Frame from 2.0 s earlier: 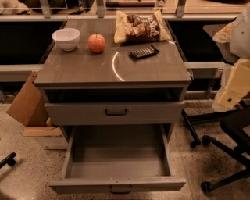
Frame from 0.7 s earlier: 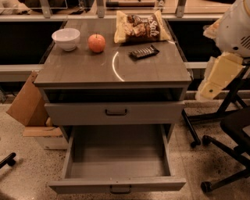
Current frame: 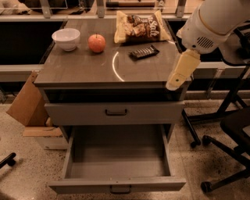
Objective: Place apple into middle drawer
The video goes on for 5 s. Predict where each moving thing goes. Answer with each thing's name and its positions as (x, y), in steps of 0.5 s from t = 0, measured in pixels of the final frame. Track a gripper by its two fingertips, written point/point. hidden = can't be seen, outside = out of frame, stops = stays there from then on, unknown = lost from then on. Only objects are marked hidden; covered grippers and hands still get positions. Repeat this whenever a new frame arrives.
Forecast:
robot gripper with yellow fingers: (170, 87)/(177, 34) (161, 85)/(171, 34) (152, 83)/(164, 33) (133, 77)/(150, 32) (123, 74)/(141, 31) (117, 69)/(135, 30) (111, 64)/(128, 29) (105, 60)/(123, 27) (103, 57)/(120, 26) (99, 54)/(116, 26) (94, 53)/(111, 26)

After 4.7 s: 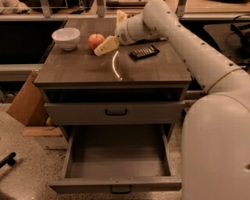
red apple: (96, 43) (96, 43) (96, 43) (96, 43) (93, 45) (93, 41) (91, 41) (89, 44) (88, 48) (85, 59) (81, 71)
robot gripper with yellow fingers: (96, 53)/(114, 25) (92, 53)/(110, 26) (89, 54)/(106, 28) (86, 53)/(102, 32) (86, 50)/(93, 38) (86, 47)/(93, 34) (84, 48)/(90, 33) (83, 52)/(88, 35) (83, 58)/(87, 38) (80, 70)/(83, 49) (78, 83)/(79, 59)

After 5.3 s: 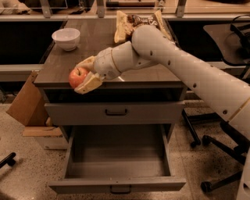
red apple: (80, 79) (82, 94) (86, 109) (94, 118) (98, 125) (101, 137) (104, 148) (106, 154) (110, 154) (113, 153) (114, 151)
robot gripper with yellow fingers: (76, 91)/(77, 66) (78, 107)/(79, 81) (81, 123)/(83, 96) (89, 131)/(91, 106) (93, 137)/(96, 113) (96, 148)/(98, 125) (98, 160)/(101, 137) (100, 165)/(104, 143) (104, 163)/(108, 143) (107, 162)/(111, 144) (109, 160)/(112, 142)

